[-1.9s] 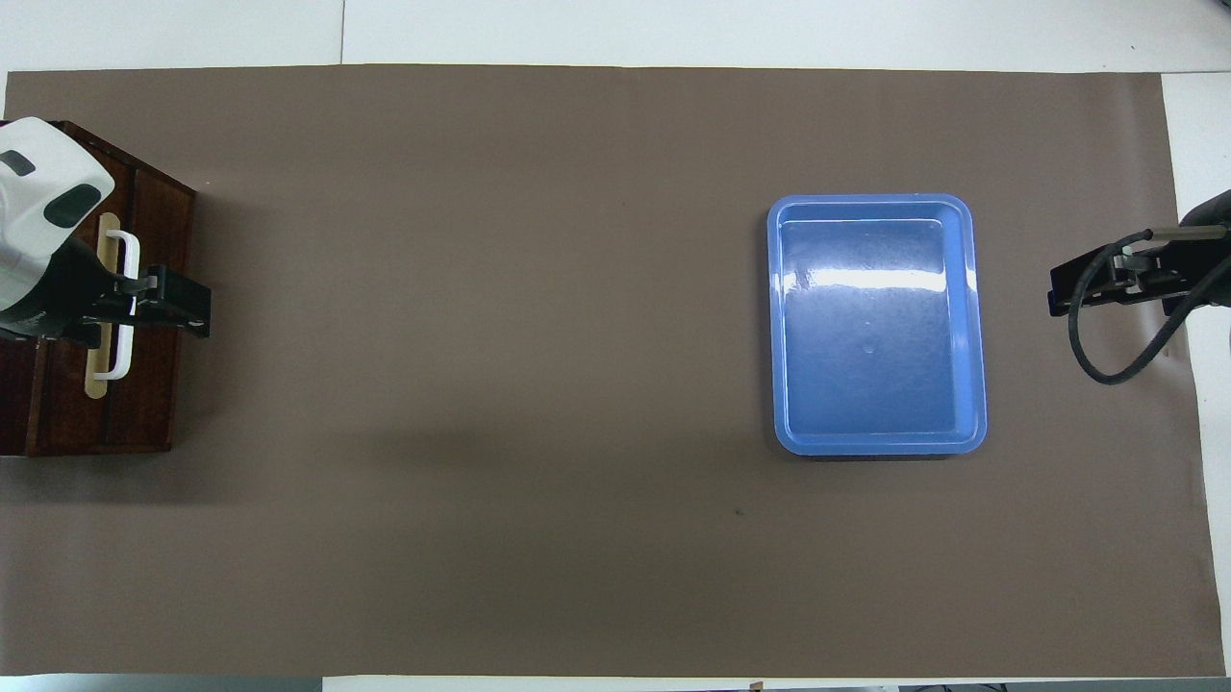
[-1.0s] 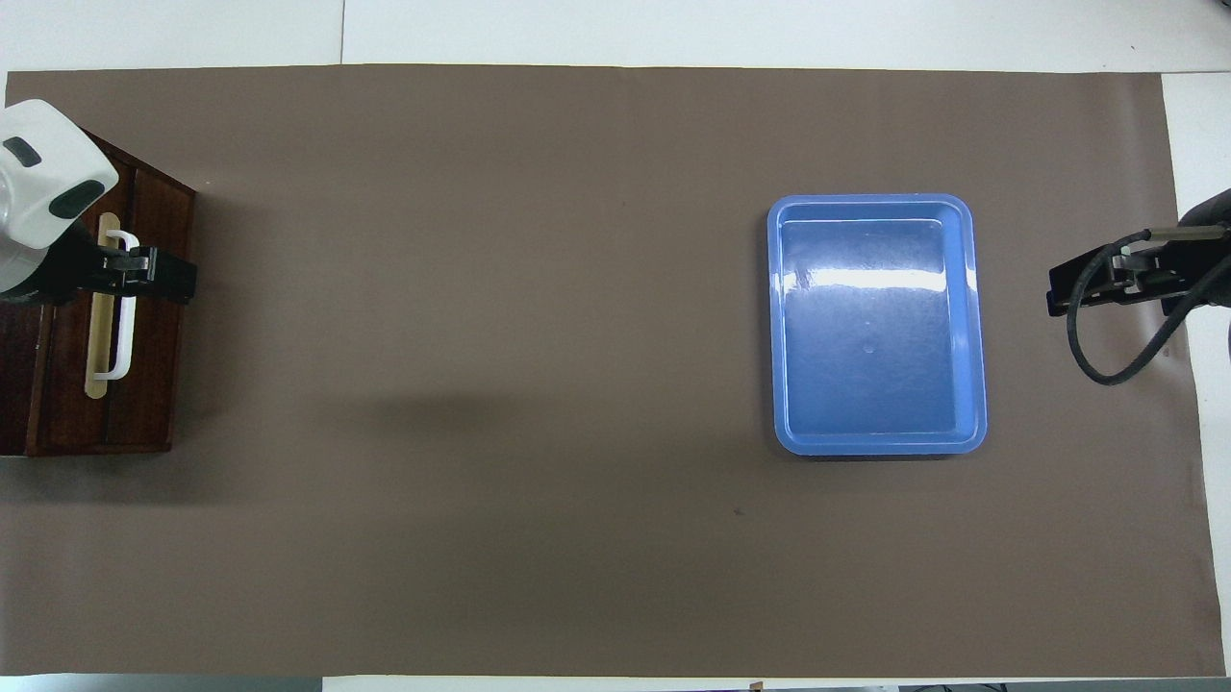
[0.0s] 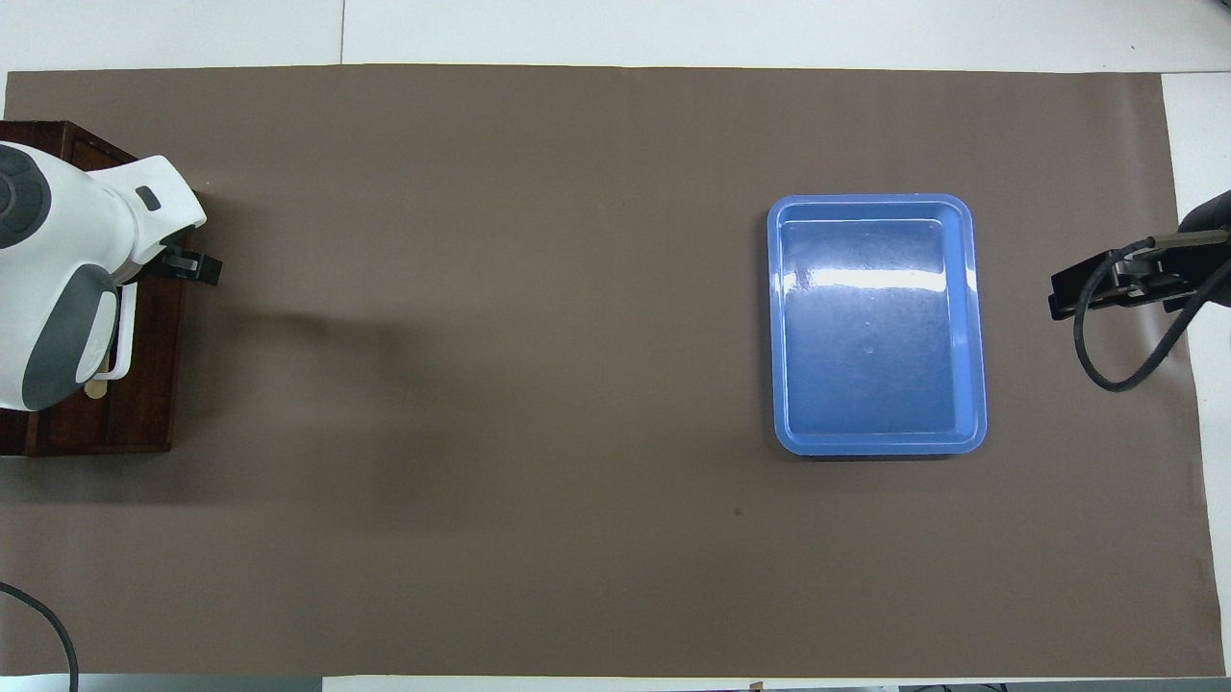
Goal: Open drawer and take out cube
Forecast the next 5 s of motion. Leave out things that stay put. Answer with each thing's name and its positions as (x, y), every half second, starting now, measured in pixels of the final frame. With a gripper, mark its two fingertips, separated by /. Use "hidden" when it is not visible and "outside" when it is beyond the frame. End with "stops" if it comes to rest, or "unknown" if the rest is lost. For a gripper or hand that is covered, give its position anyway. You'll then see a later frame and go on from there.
wooden drawer with white handle: (42, 294) (42, 294) (97, 294) (138, 294) (152, 294) stops
yellow cube: hidden hidden hidden hidden hidden (169, 334) (169, 334) (169, 334) (168, 334) (143, 311) (222, 290)
robot's left gripper: (192, 267)/(102, 247) (204, 283)/(118, 263) (258, 284)/(177, 263) (349, 292)/(272, 270) (347, 278)/(265, 262) (216, 217)/(118, 221) (155, 256)/(63, 267) (188, 297)/(117, 308) (190, 312)/(135, 321) (169, 302)/(119, 311) (218, 241)/(171, 271)
robot's right gripper: (1166, 299)/(1060, 306) (1168, 299)/(1062, 306) (1167, 300)/(1061, 306) (1162, 302)/(1057, 309) (1161, 303)/(1056, 310) (1160, 305)/(1055, 312) (1158, 305)/(1054, 312) (1111, 325)/(1011, 317) (978, 367)/(895, 324) (873, 388)/(809, 328) (856, 388)/(799, 321)

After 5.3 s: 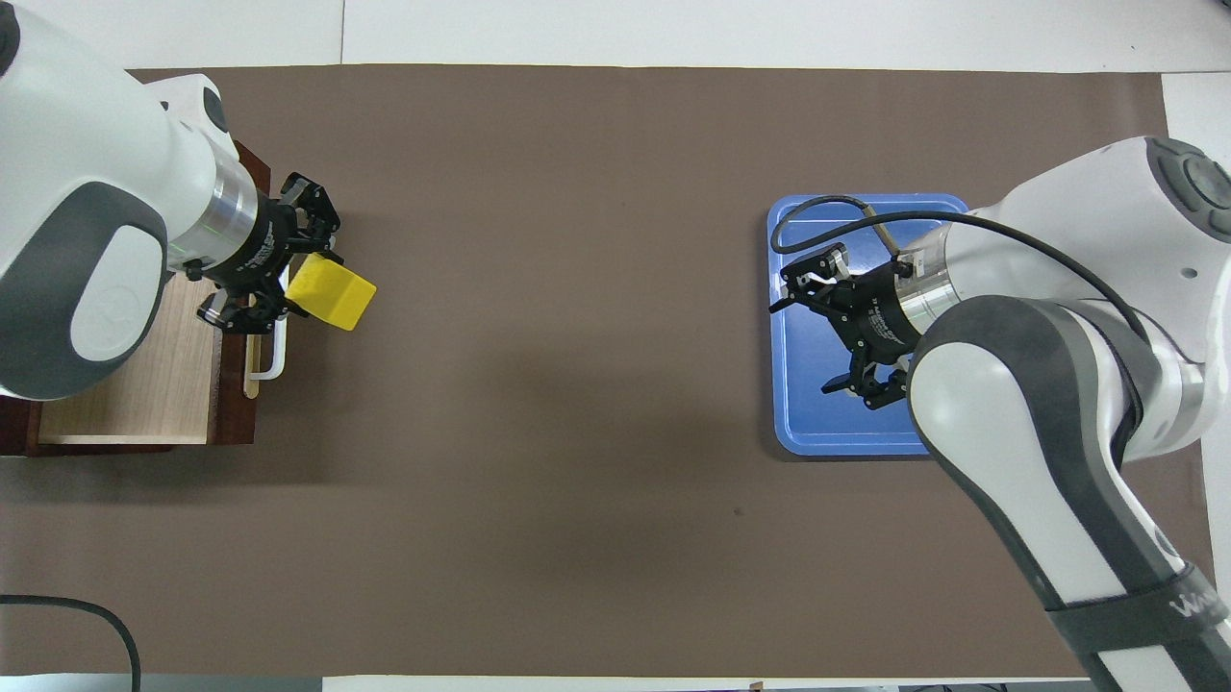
yellow cube: (331, 292) (483, 325) (556, 362) (561, 367) (564, 360) (567, 363) stops
robot's left gripper: (329, 259)/(299, 304) (460, 292)/(469, 344) (534, 350)/(552, 399) stops
robot's right gripper: (826, 382)/(778, 309) (759, 383)/(724, 308) (715, 410)/(686, 334) (699, 432)/(671, 355) (635, 400)/(612, 324) (592, 405)/(566, 330) (578, 416)/(550, 340) (576, 416)/(548, 339) (579, 417)/(553, 343) (571, 398)/(556, 352) (570, 397)/(556, 351)

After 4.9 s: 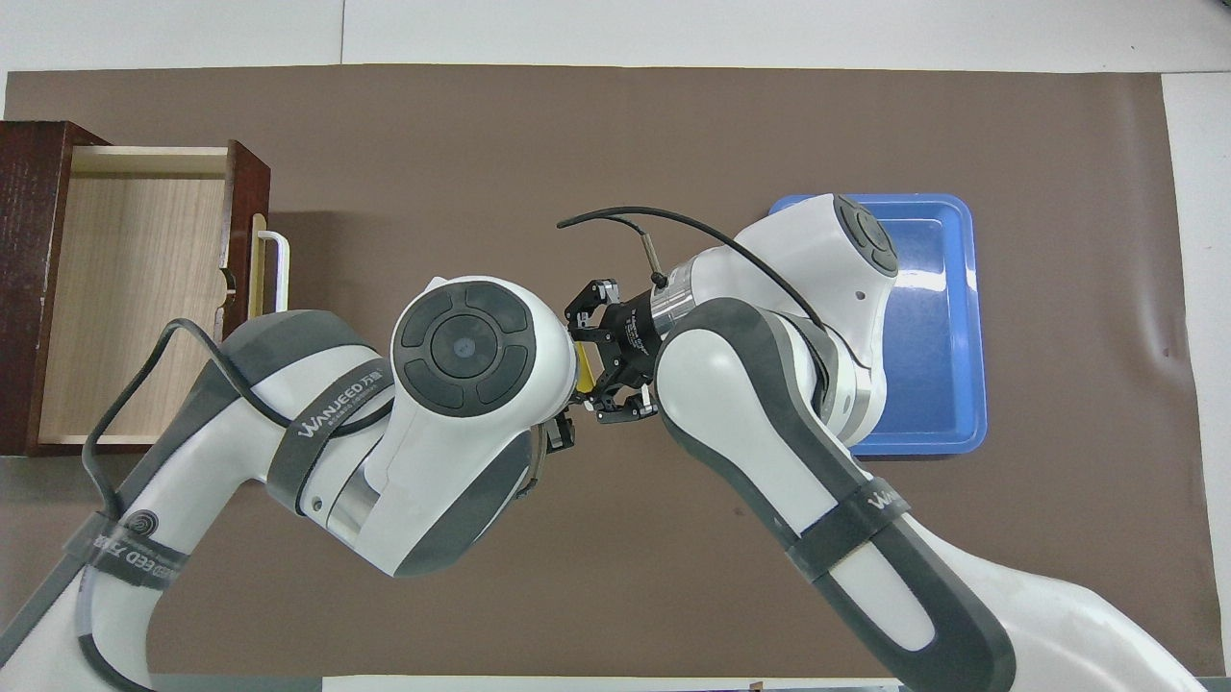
wooden drawer with white handle: (152, 294) (152, 294) (148, 294) (116, 292) (42, 292) stops
yellow cube: (573, 367) (566, 369) (691, 293) (855, 264) (886, 311) (881, 346) (888, 355) (897, 366) stops
robot's left gripper: (539, 352)/(553, 398) (497, 322)/(523, 401) (327, 267)/(341, 345) (206, 250)/(213, 327) (89, 250)/(92, 328) (106, 244)/(92, 325) (208, 308)/(117, 360) (208, 339)/(105, 355) (223, 340)/(122, 352) (216, 340)/(112, 352) (206, 340)/(101, 353)
robot's right gripper: (571, 397)/(556, 352) (573, 395)/(559, 349) (700, 306)/(693, 259) (854, 288)/(848, 243) (881, 335)/(874, 292) (873, 367)/(865, 326) (881, 376)/(874, 336) (888, 389)/(881, 350) (893, 394)/(886, 355) (907, 406)/(894, 341) (915, 397)/(902, 330)

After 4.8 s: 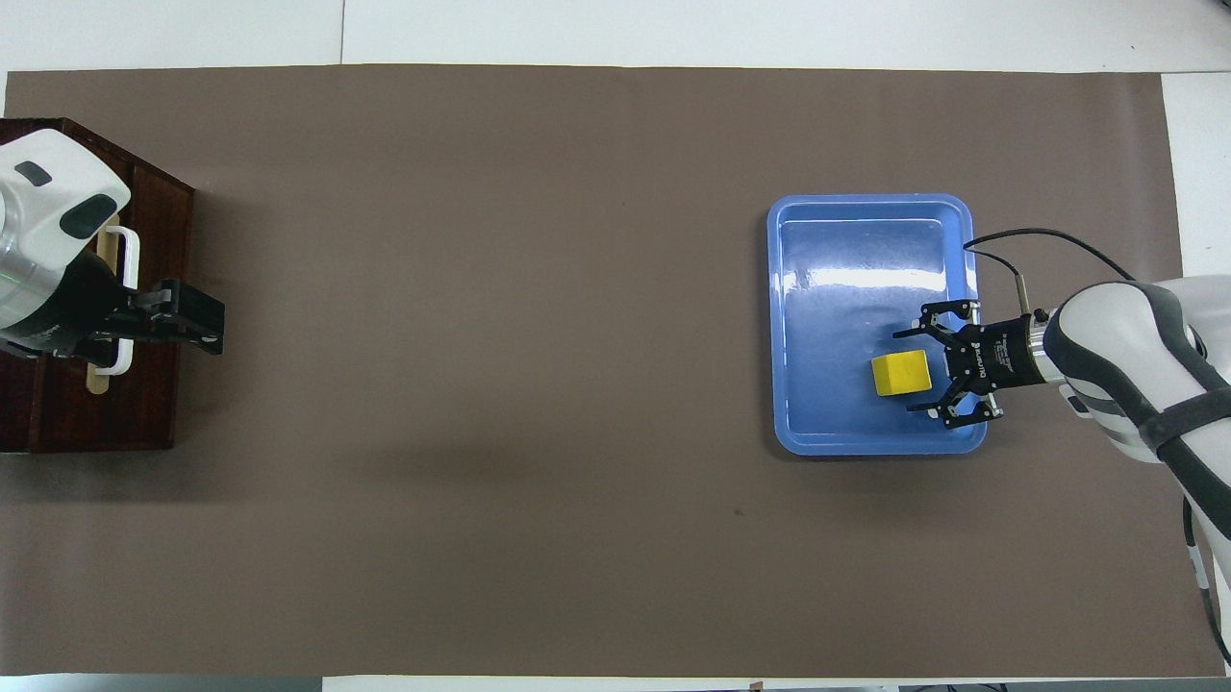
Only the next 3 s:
robot's right gripper: (907, 405)/(894, 339) (957, 375)/(933, 305) (1087, 334)/(1023, 275) (1212, 304)/(1113, 292) outside/(1127, 314) (1179, 301)/(1080, 313) (1183, 294)/(1083, 305)

